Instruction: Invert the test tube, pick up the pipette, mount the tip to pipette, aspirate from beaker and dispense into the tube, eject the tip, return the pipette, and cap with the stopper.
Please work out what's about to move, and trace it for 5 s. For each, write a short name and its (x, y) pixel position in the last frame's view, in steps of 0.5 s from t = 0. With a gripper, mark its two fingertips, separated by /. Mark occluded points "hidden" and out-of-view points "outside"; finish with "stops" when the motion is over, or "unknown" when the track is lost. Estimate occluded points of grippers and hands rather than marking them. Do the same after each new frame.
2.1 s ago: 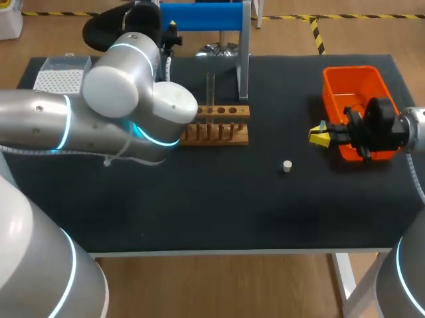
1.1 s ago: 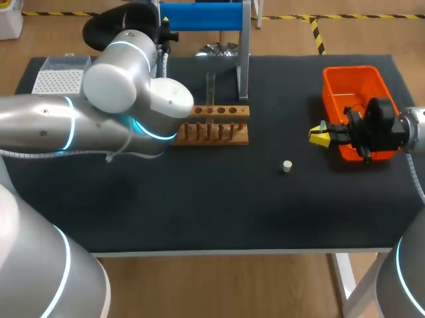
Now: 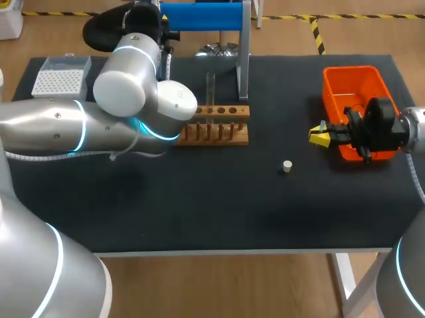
white and blue pipette: (157, 28) (157, 28) (157, 28) (158, 24) (159, 20) (161, 17) (165, 20) (157, 23) (168, 24) (180, 26) (194, 31)
robot's left gripper: (151, 16)/(162, 17) (150, 16)/(161, 17) (150, 15)/(161, 16) (152, 14)/(160, 15) (153, 2)/(162, 3) outside (165, 1)/(174, 4) (158, 5)/(166, 9) outside/(175, 4) outside/(190, 5) (200, 7)/(204, 14)

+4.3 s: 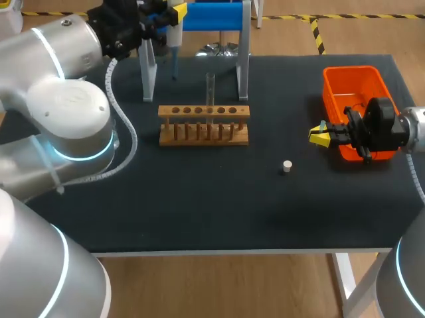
white and blue pipette: (175, 24) (188, 29) (202, 34) (205, 34) (205, 32) (207, 28) (210, 30) stops
blue pipette tip: (321, 130) (321, 130) (321, 130) (321, 130) (321, 130) (321, 130) (321, 130) (321, 130) (321, 130) (308, 126) (280, 118)
robot's left gripper: outside/(185, 4) (193, 2)/(198, 8) (209, 11)/(211, 18) (213, 9)/(216, 17) (213, 9)/(216, 17) (214, 3)/(217, 10) (219, 4)/(221, 12) stops
robot's right gripper: (308, 137)/(307, 135) (308, 137)/(307, 135) (308, 137)/(307, 135) (308, 137)/(307, 135) (308, 137)/(307, 135) (308, 137)/(307, 135) (308, 137)/(307, 135) (308, 137)/(307, 135) (308, 137)/(307, 135) (301, 136)/(301, 134) (267, 124)/(267, 122)

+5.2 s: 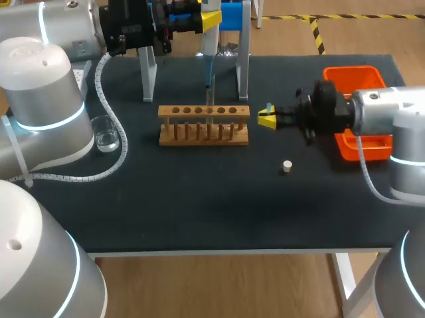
blue pipette tip: (268, 113) (249, 108) (230, 102) (216, 102) (211, 103) (209, 102) (208, 100) stops
robot's right gripper: (257, 120)/(257, 118) (236, 110)/(236, 108) (218, 108)/(218, 106) (205, 108)/(205, 106) (199, 109)/(198, 107) (196, 108)/(196, 106) (196, 107)/(196, 106) (195, 105)/(195, 104) stops

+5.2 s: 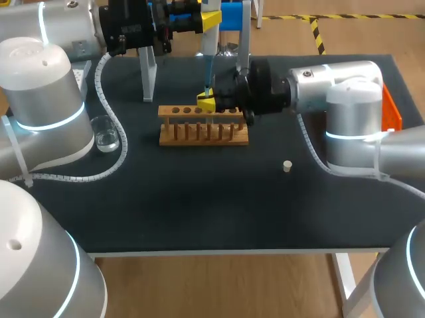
white and blue pipette: (210, 31) (210, 30) (210, 29) (210, 25) (210, 30) (210, 30) (210, 30) (210, 30) (202, 31) (164, 36) (126, 41)
blue pipette tip: (207, 97) (206, 95) (206, 94) (207, 89) (207, 94) (206, 95) (206, 95) (206, 95) (199, 96) (167, 100) (134, 104)
robot's left gripper: (218, 5)/(221, 12) (218, 4)/(221, 12) (218, 3)/(221, 11) (218, 0)/(221, 8) (218, 4)/(221, 12) (218, 4)/(221, 12) (218, 4)/(221, 12) (218, 4)/(221, 12) (218, 4)/(221, 12) (174, 7)/(177, 15) (122, 16)/(125, 23)
robot's right gripper: (195, 103)/(195, 101) (195, 101)/(194, 99) (193, 98)/(193, 97) (193, 92)/(193, 91) (197, 99)/(195, 90) (215, 124)/(210, 98) (243, 137)/(238, 111) (248, 140)/(242, 113) stops

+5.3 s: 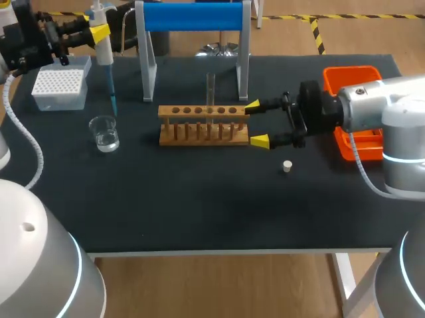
white and blue pipette: (103, 44) (97, 43) (91, 43) (86, 43) stops
blue pipette tip: (114, 106) (109, 105) (104, 105) (100, 104) stops
robot's left gripper: (106, 20)/(109, 26) (93, 22)/(97, 27) (86, 20)/(90, 26) stops
robot's right gripper: (248, 140)/(242, 113) (248, 140)/(242, 113) (248, 140)/(242, 113) (248, 140)/(242, 113) (242, 140)/(237, 113) (208, 145)/(209, 117) (169, 145)/(176, 116) (142, 146)/(153, 117) (130, 146)/(143, 119) (128, 147)/(142, 120) (127, 145)/(142, 119)

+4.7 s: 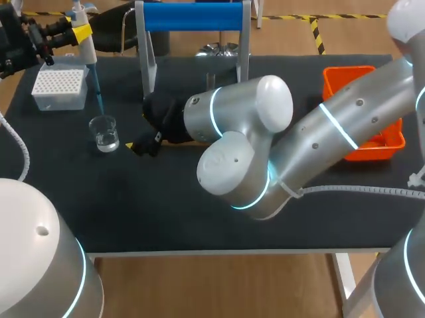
white and blue pipette: (86, 43) (86, 43) (86, 43) (86, 43) (88, 47) (86, 54) (84, 58) (84, 62) (85, 65) (86, 68) (87, 71)
blue pipette tip: (100, 104) (100, 104) (100, 104) (100, 104) (101, 107) (100, 111) (100, 114) (100, 116) (100, 118) stops
robot's left gripper: (86, 20)/(89, 26) (86, 20)/(89, 26) (86, 20)/(89, 26) (86, 20)/(89, 26) (87, 24)/(90, 29) (85, 31)/(88, 36) (83, 35)/(86, 40) (83, 39)/(86, 44) (84, 44)/(87, 49) (83, 47)/(87, 53) (86, 50)/(90, 56)

